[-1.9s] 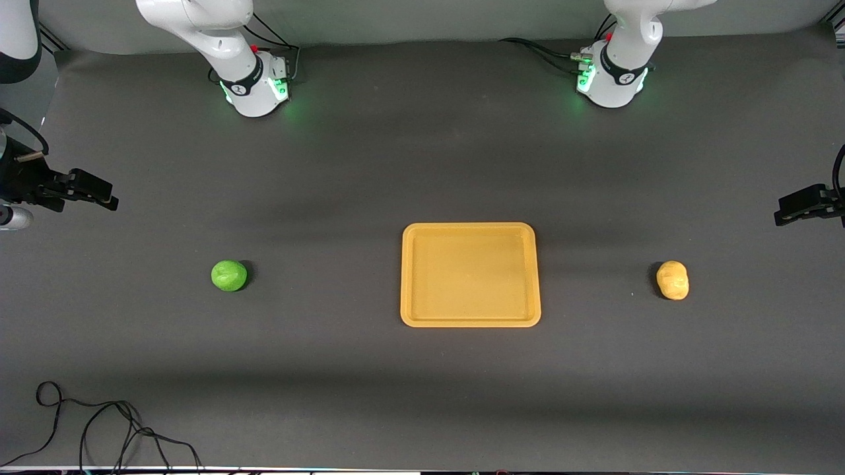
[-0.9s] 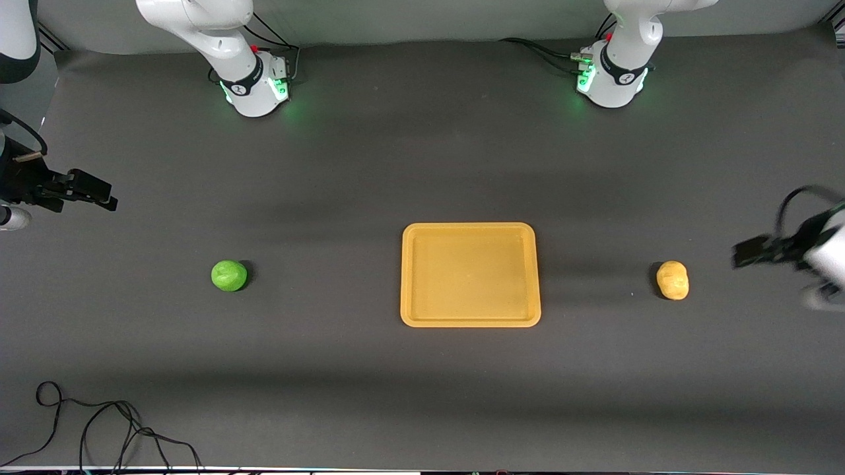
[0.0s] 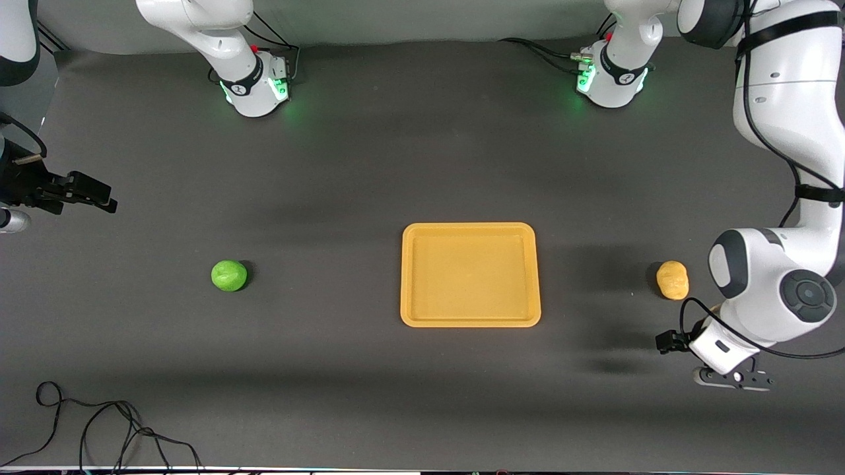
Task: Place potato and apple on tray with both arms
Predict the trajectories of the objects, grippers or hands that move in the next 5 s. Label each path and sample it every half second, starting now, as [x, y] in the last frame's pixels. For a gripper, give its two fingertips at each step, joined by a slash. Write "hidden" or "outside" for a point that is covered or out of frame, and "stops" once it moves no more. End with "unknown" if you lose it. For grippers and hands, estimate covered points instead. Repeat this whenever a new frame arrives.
yellow potato: [672, 280] [672, 280] [672, 280] [672, 280] [672, 280] hidden hidden hidden hidden [506, 282] [503, 283]
robot's left gripper: [665, 350]/[707, 353] [675, 325]/[715, 328] [663, 305]/[701, 308] [662, 288]/[699, 291] [657, 282]/[689, 285] [647, 282]/[674, 285] [579, 266]/[608, 265] [514, 270]/[541, 266] [490, 284]/[515, 279] [491, 288]/[516, 284] [488, 292]/[523, 286]

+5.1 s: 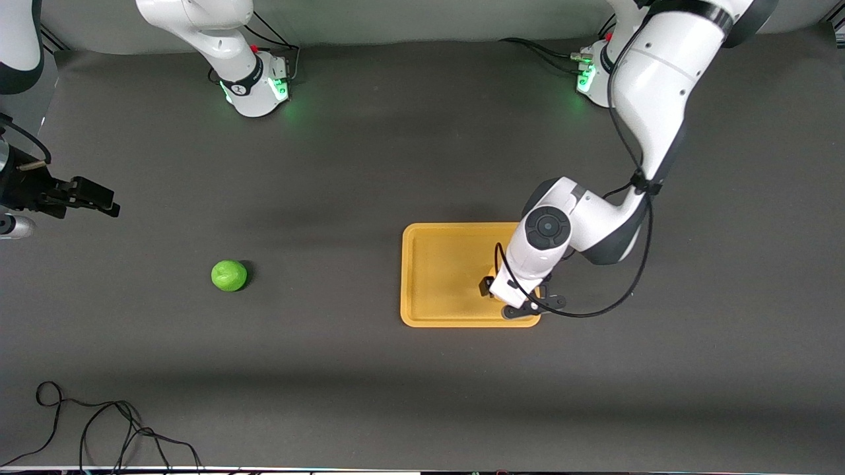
green apple: [228, 276] [228, 276] [228, 276] [225, 278] [221, 280] [218, 282] [276, 278] [362, 265] [443, 258] [458, 270] [456, 275]
robot's left gripper: [494, 294]/[530, 286] [553, 269]/[600, 263] [713, 222]/[768, 225] [780, 193]/[839, 196] [792, 189]/outside [787, 189]/[844, 190] [796, 185]/outside [795, 181]/outside [802, 168]/outside stops
robot's right gripper: [67, 214]/[116, 213] [109, 250]/[155, 246] [170, 276]/[209, 273] [203, 273]/[237, 272] [211, 274]/[244, 273] [204, 282]/[232, 280] [196, 281]/[230, 278] [347, 258]/[381, 263] [439, 246]/[469, 255] [443, 266]/[472, 271] [439, 273]/[468, 275]

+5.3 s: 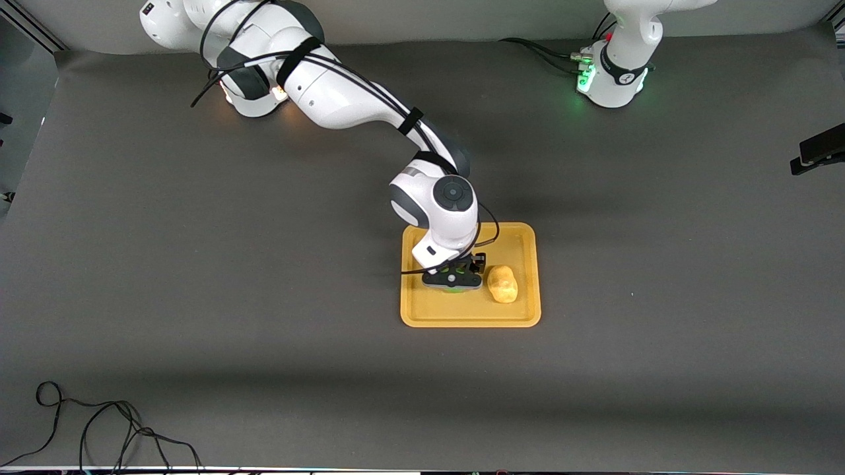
robot's right gripper: [438, 275]/[467, 276] [433, 280]/[462, 281] [432, 279]/[467, 280] [410, 269]/[451, 274] [319, 256]/[367, 257] [170, 233]/[222, 232] [95, 219]/[146, 220] [67, 222]/[118, 224] [66, 224]/[117, 224] [68, 223]/[120, 222] [68, 216]/[119, 216]

